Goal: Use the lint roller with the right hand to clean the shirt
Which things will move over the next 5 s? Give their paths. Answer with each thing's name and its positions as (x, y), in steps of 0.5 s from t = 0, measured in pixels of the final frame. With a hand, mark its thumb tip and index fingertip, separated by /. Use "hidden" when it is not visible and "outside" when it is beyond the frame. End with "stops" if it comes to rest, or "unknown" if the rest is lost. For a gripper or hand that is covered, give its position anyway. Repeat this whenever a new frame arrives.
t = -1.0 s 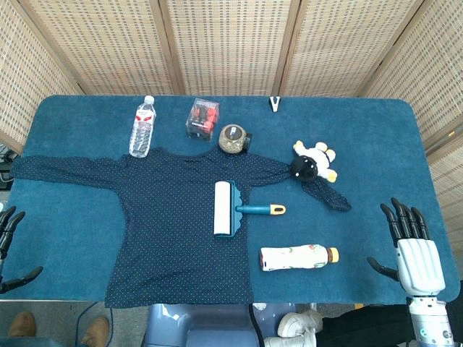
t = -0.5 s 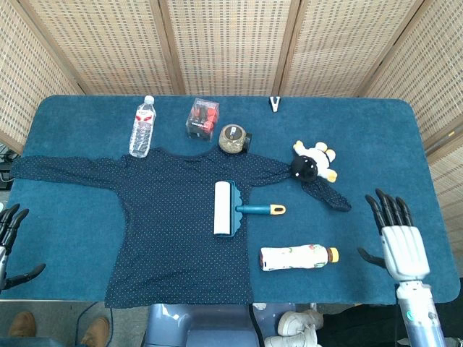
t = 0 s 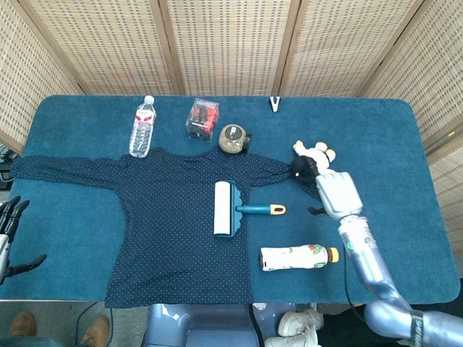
teal and white lint roller: (237, 209) (237, 209) (237, 209) (237, 209) (237, 208) (232, 203) (205, 207) (191, 215) (207, 205) (232, 191) (221, 201)
left robot hand: (46, 255)/(29, 201) (44, 252)/(28, 199) (43, 251)/(26, 197) (43, 250)/(26, 197) (43, 250)/(25, 196) (42, 250)/(23, 196) (42, 250)/(24, 195) (42, 247)/(24, 193) (44, 245)/(28, 192) stops
right robot hand: (309, 209)/(297, 168) (265, 217)/(259, 180) (256, 219)/(252, 191) (256, 216)/(253, 201) (256, 214)/(254, 204) (250, 206)/(248, 196) (216, 206)/(211, 196) (201, 209)/(194, 202) (217, 201)/(208, 196) (243, 187)/(234, 183) (233, 197)/(223, 192)

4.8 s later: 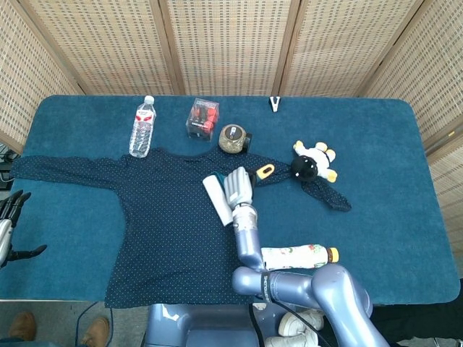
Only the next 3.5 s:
teal and white lint roller: (231, 193) (207, 212) (212, 209) (237, 194) (233, 196) (208, 210) (209, 213) (221, 210)
right robot hand: (242, 189)/(233, 184) (219, 208)/(209, 203) (225, 204)/(215, 200) (250, 190)/(240, 186) (246, 193)/(236, 189) (221, 206)/(211, 202) (221, 208)/(211, 203) (244, 207)/(227, 168)

